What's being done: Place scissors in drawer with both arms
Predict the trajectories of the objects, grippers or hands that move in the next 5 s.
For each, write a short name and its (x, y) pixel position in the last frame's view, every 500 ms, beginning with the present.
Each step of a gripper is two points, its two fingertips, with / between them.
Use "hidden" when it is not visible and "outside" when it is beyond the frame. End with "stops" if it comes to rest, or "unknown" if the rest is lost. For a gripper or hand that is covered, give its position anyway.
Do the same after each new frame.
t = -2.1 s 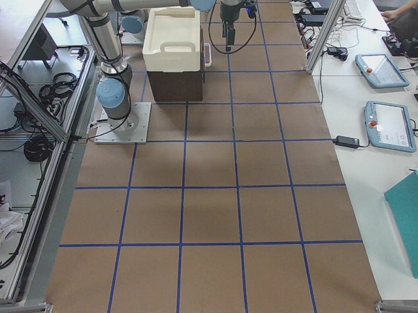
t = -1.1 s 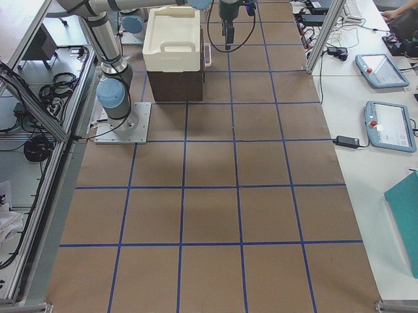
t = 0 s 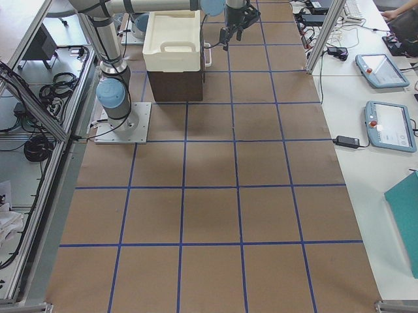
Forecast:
robot's left gripper: outside outside outside (211, 4)/(199, 5) (211, 10)/(200, 11) (212, 12)/(200, 13) (212, 14)/(200, 14) (212, 14)/(200, 14) (212, 14)/(201, 13) (212, 14)/(202, 14) (209, 15)/(204, 15)
robot's right gripper: (238, 41)/(226, 50) (236, 42)/(221, 47) (233, 47)/(217, 49) (231, 49)/(215, 48) (229, 52)/(213, 49) (225, 54)/(210, 52) (221, 56)/(207, 52) (219, 57)/(205, 53) stops

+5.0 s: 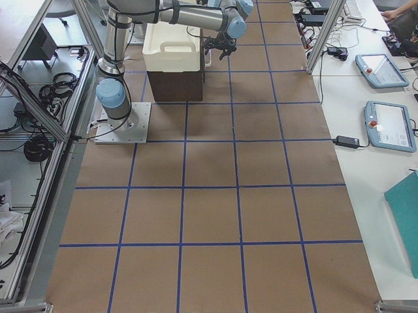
wooden drawer with white handle: (189, 58) (189, 58) (190, 58) (192, 58) (196, 59) (200, 59) (204, 59) (209, 60) (213, 60) (217, 60) (219, 60)
robot's left gripper: (209, 15)/(204, 15) (210, 13)/(205, 13) (218, 3)/(214, 3) outside outside outside stops
robot's right gripper: (219, 60)/(205, 55) (220, 61)/(206, 56) (221, 62)/(207, 58) (225, 62)/(211, 59) (229, 62)/(215, 60) (234, 62)/(220, 61) (238, 61)/(224, 61) (242, 62)/(228, 63) (246, 62)/(232, 63) (249, 61)/(235, 62) (254, 61)/(240, 63)

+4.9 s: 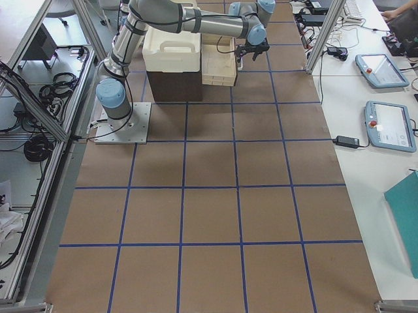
orange-handled scissors: hidden hidden hidden hidden hidden hidden hidden (219, 33) (218, 40) (217, 48) (216, 55)
robot's left gripper: outside outside outside outside outside outside (225, 10)/(218, 10) (222, 28)/(216, 28) (220, 43)/(214, 42) (221, 53)/(214, 52) (218, 57)/(212, 56)
robot's right gripper: (253, 61)/(239, 62) (255, 62)/(241, 64) (253, 63)/(239, 64) (252, 62)/(238, 63) (250, 61)/(238, 62) (252, 56)/(238, 58) (257, 54)/(243, 58) (253, 48)/(244, 57) (243, 40)/(241, 52) (240, 34)/(240, 45) (239, 30)/(238, 43)

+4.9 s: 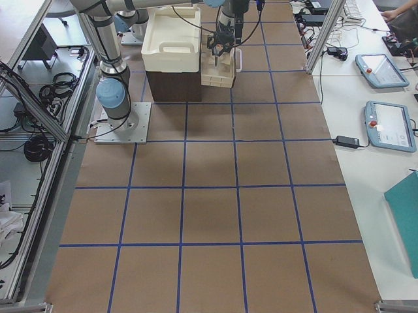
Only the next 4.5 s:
robot's left gripper: (218, 57)/(212, 55) (216, 57)/(209, 56) (220, 53)/(204, 50) (222, 41)/(205, 40) (227, 19)/(212, 21) outside/(218, 3) outside outside outside outside

